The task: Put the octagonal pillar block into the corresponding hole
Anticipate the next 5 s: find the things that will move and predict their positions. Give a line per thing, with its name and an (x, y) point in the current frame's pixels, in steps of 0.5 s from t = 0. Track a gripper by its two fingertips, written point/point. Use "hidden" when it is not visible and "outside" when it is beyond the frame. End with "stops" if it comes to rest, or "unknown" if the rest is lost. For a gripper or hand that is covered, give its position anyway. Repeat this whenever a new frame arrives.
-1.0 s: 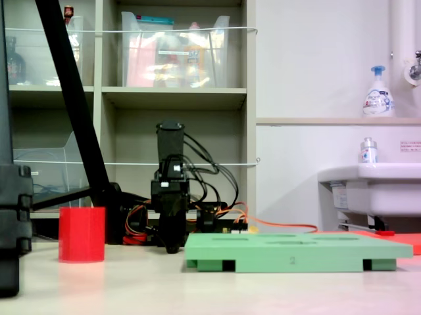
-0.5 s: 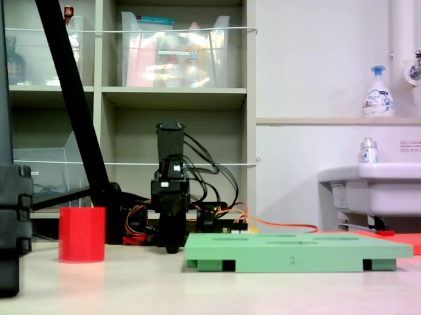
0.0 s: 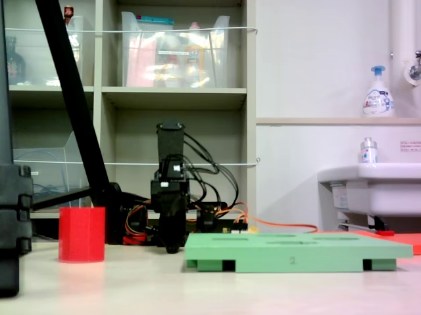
red octagonal pillar block: (82, 235) (82, 235) (82, 235) (81, 235) (80, 235) (81, 233) (80, 218) (127, 193) (232, 192) (307, 207) (324, 208)
black robot gripper: (170, 251)/(174, 251) (112, 228)/(146, 251) (79, 187)/(131, 219) (47, 162)/(117, 200) (31, 202)/(110, 228) (47, 223)/(109, 234) (52, 206)/(108, 216) (106, 180)/(157, 189) (209, 184)/(260, 186) (279, 203)/(332, 198) (295, 205)/(348, 197)

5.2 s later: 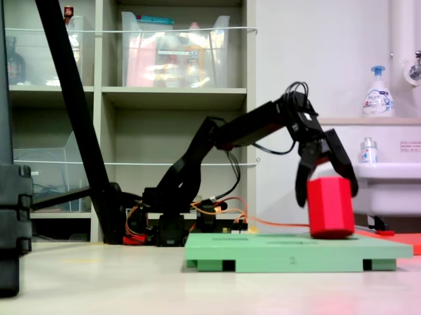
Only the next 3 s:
red octagonal pillar block: (331, 208) (335, 220) (336, 228) (337, 236) stops
black robot gripper: (302, 206)/(354, 196) (307, 219)/(359, 209) (299, 217)/(362, 217) (297, 168)/(347, 175) (266, 121)/(271, 120) (140, 169)/(144, 168) (164, 251)/(168, 251)

